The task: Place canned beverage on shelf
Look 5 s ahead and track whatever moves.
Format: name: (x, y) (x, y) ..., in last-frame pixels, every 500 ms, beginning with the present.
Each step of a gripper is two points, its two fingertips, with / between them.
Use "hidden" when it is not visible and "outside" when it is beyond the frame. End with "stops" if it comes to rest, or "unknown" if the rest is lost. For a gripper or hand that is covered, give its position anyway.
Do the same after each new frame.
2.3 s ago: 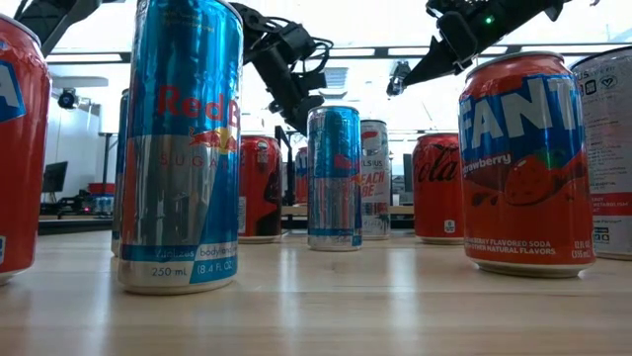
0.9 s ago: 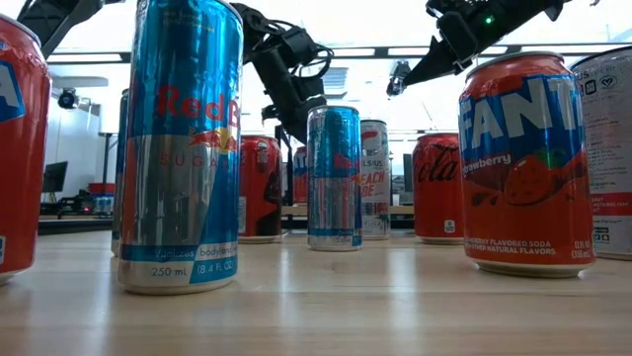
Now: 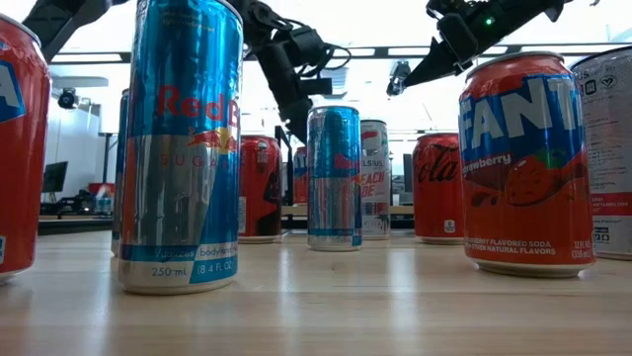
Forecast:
robot's left gripper: (312, 151)/(312, 151) (314, 152)/(314, 152) (318, 143)/(318, 143) (290, 113)/(290, 113) (265, 66)/(265, 66) (241, 79)/(241, 79) (243, 79)/(243, 79) (249, 66)/(249, 66) (245, 42)/(245, 42) (235, 24)/(235, 24) (246, 17)/(246, 17)
robot's right gripper: (403, 85)/(403, 86) (403, 86)/(403, 86) (403, 85)/(403, 85) (394, 83)/(394, 83) (342, 109)/(342, 109) (325, 148)/(325, 148) (321, 159)/(321, 159) (319, 108)/(319, 108) (355, 16)/(355, 16) (384, 26)/(384, 26) (335, 30)/(333, 46)

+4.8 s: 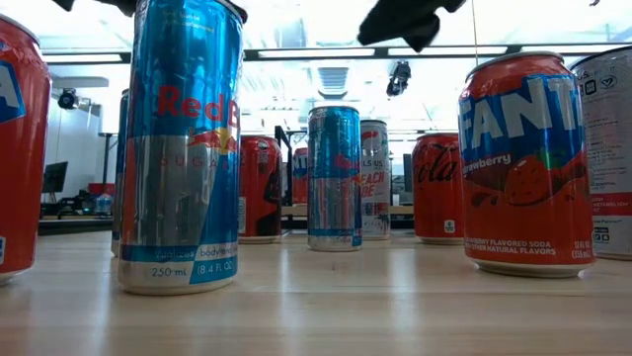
blue and silver Red Bull can: (334, 178) (334, 178) (335, 179) (331, 127) (326, 75) (343, 64) (390, 116) (396, 163) (395, 169) stops
robot's left gripper: (245, 17)/(245, 17) (246, 17)/(246, 17) (246, 17)/(246, 17) (252, 0)/(252, 0) outside outside outside (249, 1)/(249, 1) stops
robot's right gripper: (359, 30)/(358, 37) (325, 60)/(328, 74) (327, 128)/(337, 137) (318, 145)/(328, 151) (315, 87)/(325, 100) (340, 29)/(353, 37) (376, 104)/(386, 107) (382, 148)/(393, 150) (381, 157)/(393, 158) (377, 156)/(394, 158) (375, 135)/(394, 139)

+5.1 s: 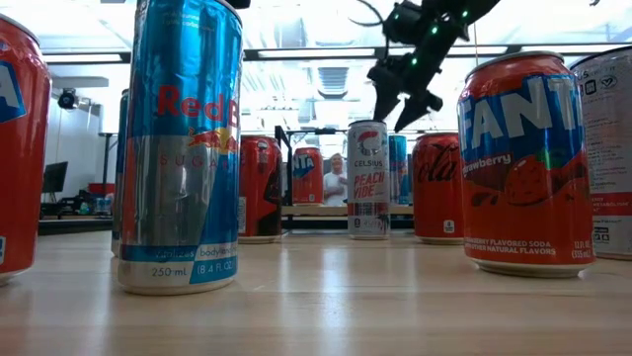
robot's right gripper: (375, 125)/(395, 131) (390, 100)/(406, 112) (411, 146)/(426, 152) (399, 145)/(413, 151) (398, 145)/(411, 150) (397, 144)/(410, 150) (395, 143)/(408, 149) (395, 143)/(403, 147) (400, 149)/(400, 149) (400, 169)/(400, 169) (390, 168)/(390, 168)

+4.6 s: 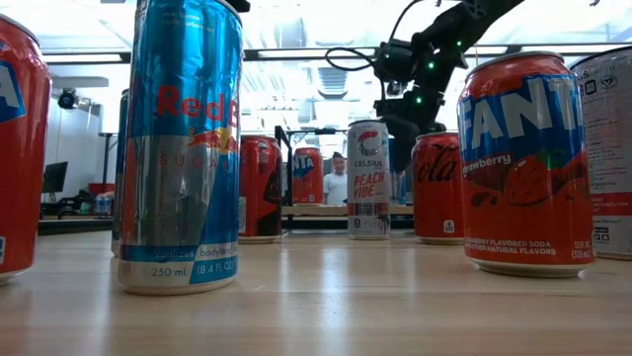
robot's left gripper: (249, 7)/(249, 7) (249, 8)/(249, 8) (247, 13)/(247, 13) (246, 18)/(246, 18) stops
robot's right gripper: (400, 171)/(400, 171) (386, 168)/(386, 168) (373, 143)/(373, 143) (373, 82)/(373, 82) (369, 43)/(369, 43) outside (364, 51)/(364, 51) (399, 92)/(400, 92) (414, 97)/(440, 106) (419, 114)/(458, 122) (423, 146)/(464, 153)

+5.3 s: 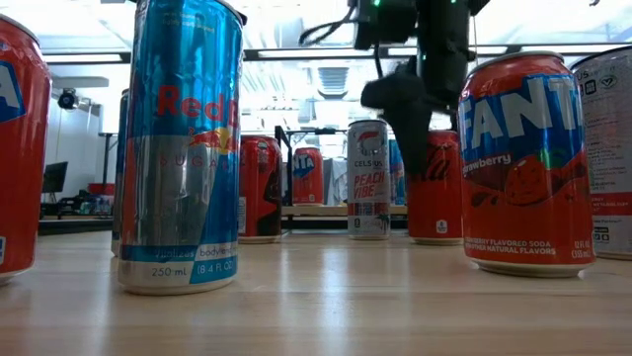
red Coca-Cola can: (437, 188) (430, 185) (429, 169) (429, 154) (427, 148) (423, 156) (422, 168) stops
robot's right gripper: (417, 177)/(459, 181) (416, 182)/(451, 186) (434, 117)/(467, 124) (418, 119)/(440, 123) (424, 155)/(440, 158) (416, 163)/(434, 166) (412, 163)/(432, 166) (405, 152)/(426, 157) (383, 107)/(405, 114) (391, 138)/(393, 138) (413, 151)/(413, 151)

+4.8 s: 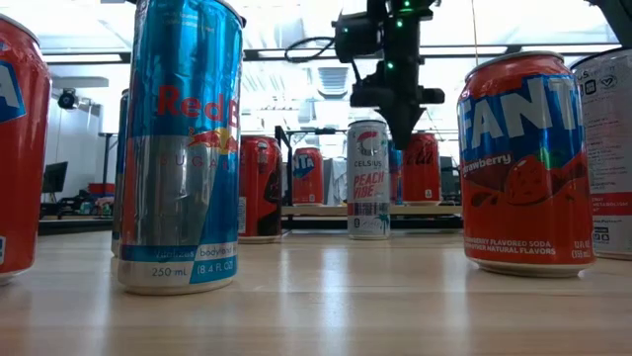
red Coca-Cola can: (422, 169) (427, 169) (432, 170) (436, 170) (438, 170) (446, 170) stops
robot's right gripper: (402, 150)/(402, 149) (421, 152)/(421, 152) (421, 141)/(421, 141) (422, 129)/(422, 129) (429, 141)/(429, 141) (437, 141)/(437, 141) (444, 138)/(444, 138) (433, 131)/(433, 131) (454, 142)/(454, 142) (452, 148)/(452, 148) (449, 156)/(449, 156)

